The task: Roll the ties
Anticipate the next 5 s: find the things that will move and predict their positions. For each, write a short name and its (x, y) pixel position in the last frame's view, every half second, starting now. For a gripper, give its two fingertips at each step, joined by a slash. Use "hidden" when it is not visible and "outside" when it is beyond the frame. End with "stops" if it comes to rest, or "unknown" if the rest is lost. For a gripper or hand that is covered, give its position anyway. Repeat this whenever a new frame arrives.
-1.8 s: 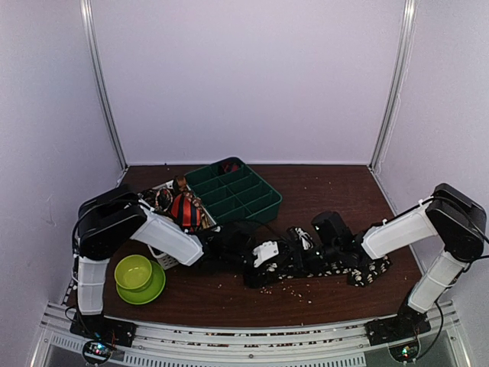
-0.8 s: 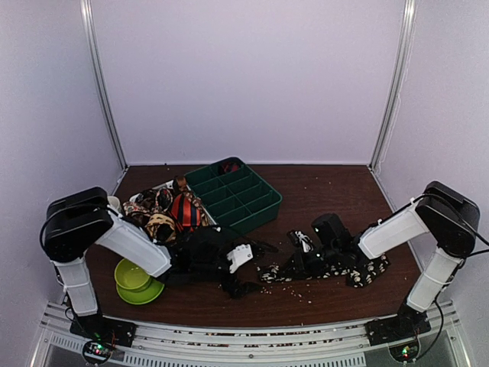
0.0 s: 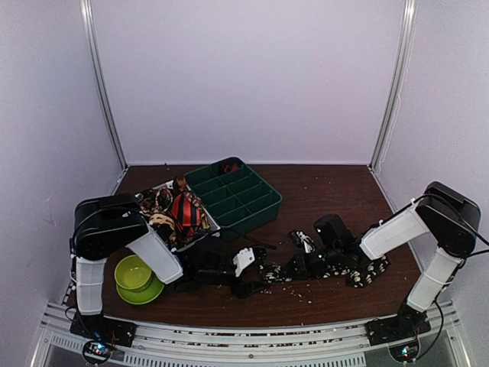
robot's left gripper: (263, 264)/(269, 286) (268, 268)/(271, 282) (283, 263)/(285, 276) (283, 268)/(284, 278) (282, 269)/(283, 279) (282, 269)/(282, 279) (280, 267)/(280, 285) (272, 263)/(275, 285) (287, 265)/(290, 279) (280, 271)/(281, 279) (266, 268)/(269, 287)
robot's right gripper: (282, 275)/(282, 275) (284, 275)/(284, 276) (284, 275)/(284, 275) (291, 274)/(294, 275) (288, 266)/(296, 269) (279, 265)/(285, 267) (281, 267)/(281, 267) (293, 270)/(293, 271) (291, 269)/(292, 269) (286, 269)/(291, 272) (287, 272)/(288, 272)

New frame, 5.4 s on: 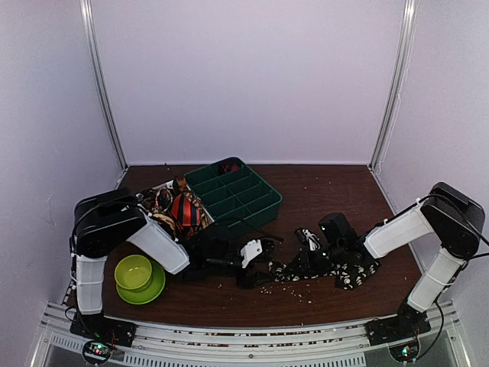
robot's left gripper: (271, 260)/(275, 279) (281, 266)/(283, 277) (289, 266)/(290, 276) (288, 267)/(289, 277) (287, 268)/(288, 278) (279, 260)/(281, 282) (285, 258)/(289, 279) (292, 264)/(295, 276) (283, 272)/(284, 281) (283, 272)/(283, 281) (276, 268)/(279, 287)
robot's right gripper: (286, 271)/(286, 272) (286, 271)/(286, 271) (287, 271)/(288, 271) (290, 261)/(297, 264) (286, 269)/(287, 269) (289, 268)/(290, 269) (295, 269)/(295, 269) (298, 268)/(298, 268) (289, 265)/(295, 268) (284, 266)/(287, 268) (288, 268)/(288, 268)

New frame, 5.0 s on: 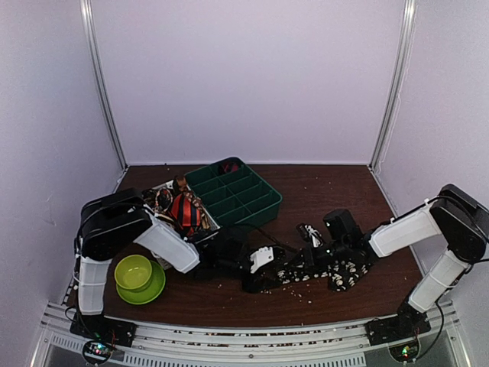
black floral tie: (332, 271) (332, 272) (333, 273) (328, 273) (327, 274) (327, 274) (326, 274) (326, 274) (323, 274) (314, 274) (314, 274)
robot's left gripper: (277, 269)/(279, 286) (285, 264)/(291, 280) (293, 266)/(296, 274) (286, 267)/(289, 278) (285, 268)/(288, 279) (286, 268)/(288, 279) (279, 263)/(283, 284) (283, 263)/(289, 282) (293, 264)/(298, 278) (279, 268)/(281, 278) (279, 269)/(280, 278)
robot's right gripper: (287, 268)/(288, 268) (295, 269)/(295, 269) (295, 268)/(296, 268) (289, 268)/(297, 271) (283, 268)/(292, 272) (283, 269)/(286, 270) (288, 268)/(288, 268) (298, 268)/(298, 268) (298, 268)/(299, 268) (288, 264)/(294, 266) (278, 265)/(285, 268)

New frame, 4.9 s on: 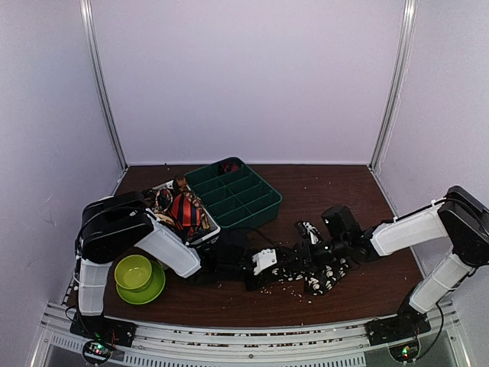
black floral tie: (314, 274) (314, 274) (313, 274) (313, 274) (295, 272) (301, 261) (308, 258) (306, 258) (316, 256) (315, 257) (316, 261)
robot's left gripper: (279, 269)/(280, 278) (276, 264)/(280, 282) (279, 264)/(284, 286) (289, 264)/(293, 274) (276, 263)/(278, 273) stops
robot's right gripper: (280, 263)/(288, 267) (282, 267)/(283, 268) (291, 269)/(292, 269) (290, 267)/(291, 268) (287, 269)/(295, 272) (300, 267)/(307, 271) (346, 233)/(353, 239) (303, 261)/(312, 264) (348, 225)/(360, 230) (326, 226)/(335, 230) (322, 250)/(331, 253)

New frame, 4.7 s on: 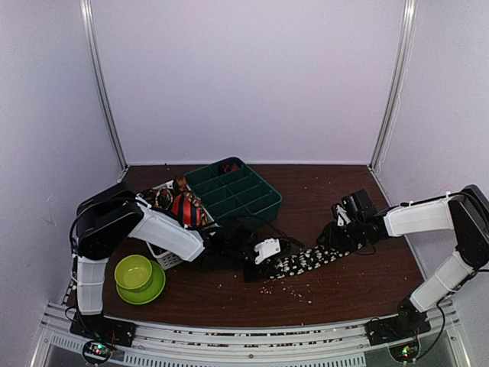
black floral tie: (315, 257) (317, 264) (315, 267) (311, 267) (309, 268) (308, 268) (306, 268) (303, 268) stops
robot's left gripper: (275, 264)/(277, 273) (275, 266)/(276, 275) (273, 268)/(274, 277) (272, 268)/(273, 277) (272, 268)/(272, 277) (272, 268)/(272, 277) (267, 266)/(268, 276) (267, 263)/(268, 279) (255, 263)/(258, 285) (264, 260)/(267, 281) (270, 268)/(271, 279)
robot's right gripper: (316, 241)/(325, 244) (328, 255)/(336, 258) (315, 251)/(327, 256) (274, 263)/(282, 267) (270, 265)/(275, 268) (269, 262)/(273, 264) (262, 265)/(267, 268) (264, 267)/(264, 267) (269, 270)/(269, 270) (271, 270)/(271, 270) (274, 264)/(279, 268)

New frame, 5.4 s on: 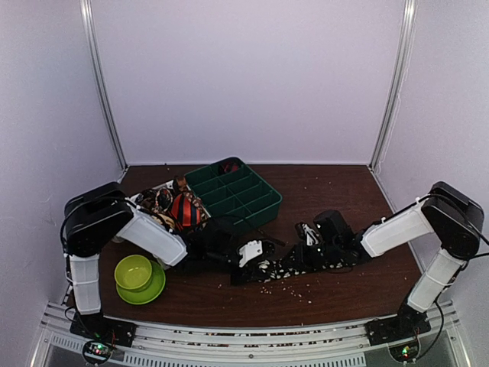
robot's left gripper: (267, 268)/(268, 277) (262, 268)/(264, 277) (261, 268)/(264, 278) (260, 268)/(263, 279) (253, 260)/(259, 280) (263, 260)/(272, 285) (273, 266)/(277, 275) (274, 268)/(276, 278) (273, 268)/(275, 279) (267, 264)/(273, 286) (280, 260)/(288, 278)
robot's right gripper: (280, 263)/(285, 265) (282, 267)/(287, 269) (274, 261)/(281, 265) (265, 265)/(267, 267) (269, 266)/(269, 266) (279, 267)/(280, 268) (281, 267)/(282, 268) (274, 261)/(282, 265) (273, 264)/(274, 264) (285, 263)/(285, 263) (291, 265)/(291, 265)

